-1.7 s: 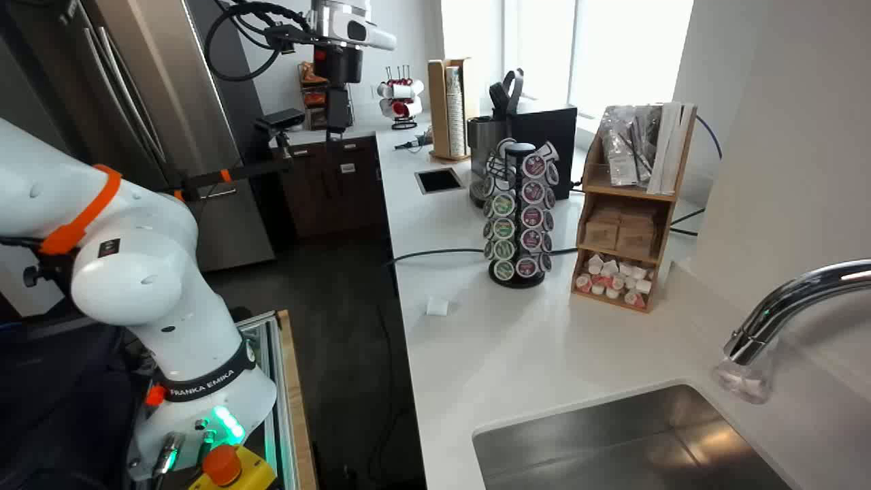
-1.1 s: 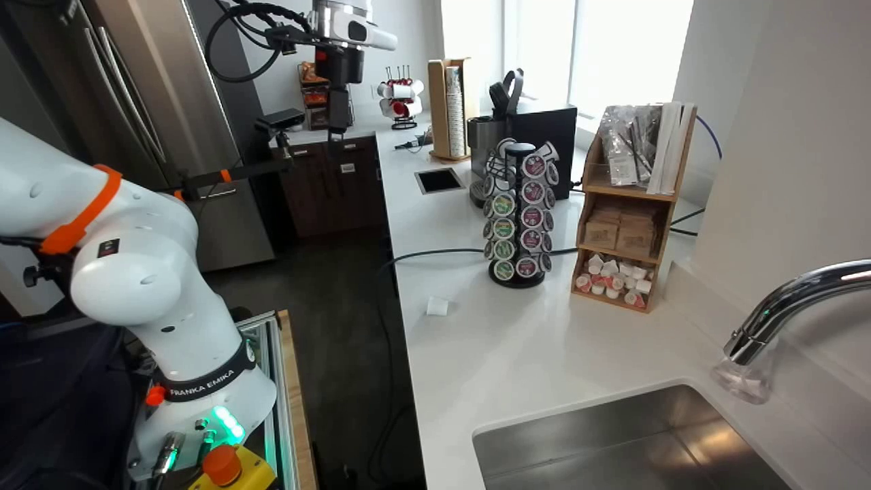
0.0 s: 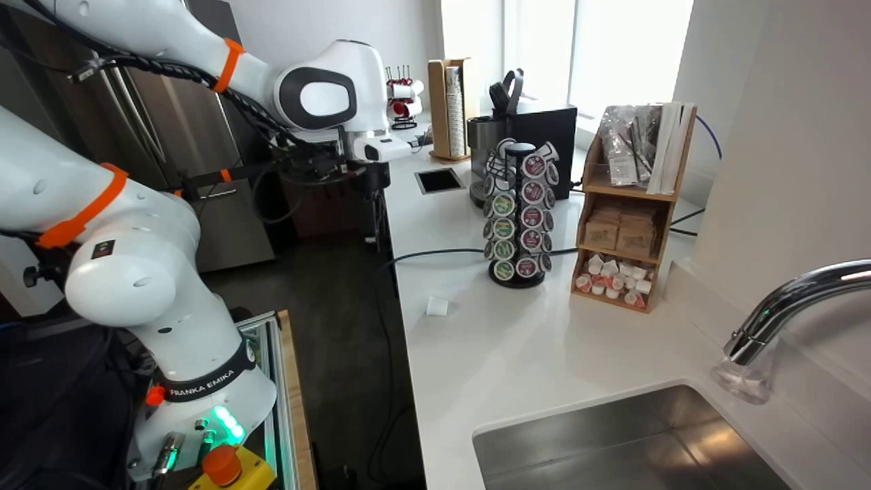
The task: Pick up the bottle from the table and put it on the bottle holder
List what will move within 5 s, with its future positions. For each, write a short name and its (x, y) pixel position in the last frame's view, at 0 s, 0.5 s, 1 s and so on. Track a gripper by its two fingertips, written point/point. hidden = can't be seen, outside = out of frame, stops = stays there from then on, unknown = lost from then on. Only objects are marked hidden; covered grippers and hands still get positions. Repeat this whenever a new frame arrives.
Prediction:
white coffee pod with green lid: (437, 306) (437, 306) (437, 306) (437, 306) (437, 306) (437, 306) (437, 306) (437, 307) (439, 304) (433, 272) (433, 240)
gripper: (375, 252)/(380, 235) (377, 253)/(381, 236) (391, 265)/(397, 248) (412, 289)/(420, 269) (423, 297)/(430, 274) (424, 305)/(429, 281) (422, 315)/(428, 291) (425, 318)/(430, 300) (430, 316)/(433, 303) (431, 284)/(428, 271) (408, 237)/(399, 224)

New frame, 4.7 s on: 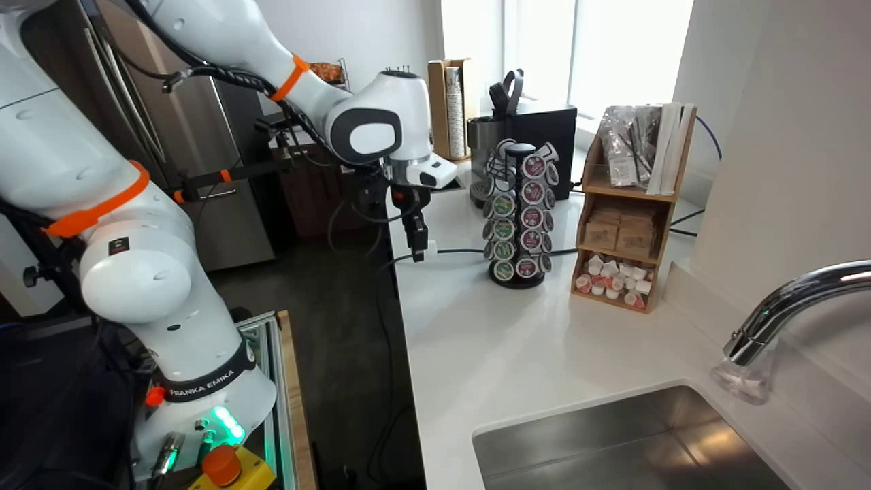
white coffee pod with green lid: (426, 249) (439, 233) (451, 216) (465, 202) (480, 193) (496, 184) (499, 183) (502, 181) (505, 180) (508, 179) (514, 178)
gripper: (419, 260)/(413, 248) (408, 228)/(399, 215) (429, 229)/(413, 219) (489, 215)/(467, 211) (509, 210)/(487, 207) (513, 194)/(490, 193) (513, 191)/(490, 191) (516, 188)/(492, 188) (518, 189)/(495, 189) (523, 187)/(500, 187) (534, 180)/(494, 181)

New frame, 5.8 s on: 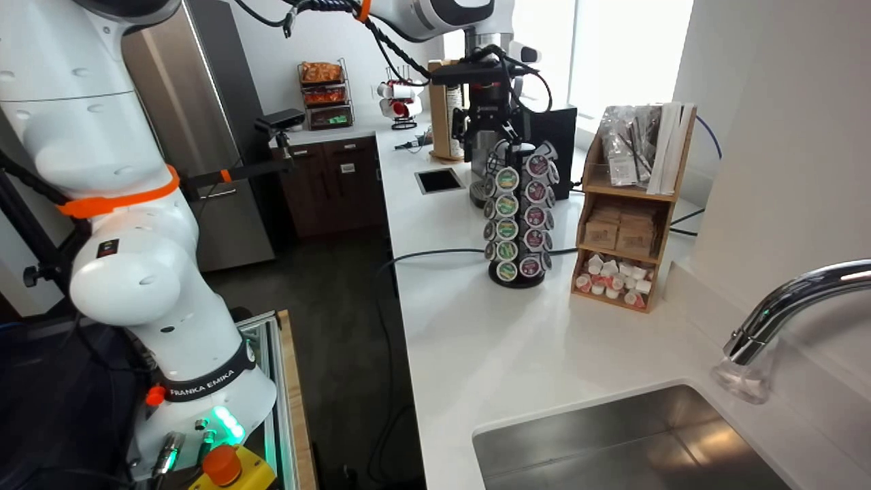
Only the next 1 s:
gripper: (511, 165)/(471, 163) (480, 148)/(449, 147) (470, 133)/(443, 139)

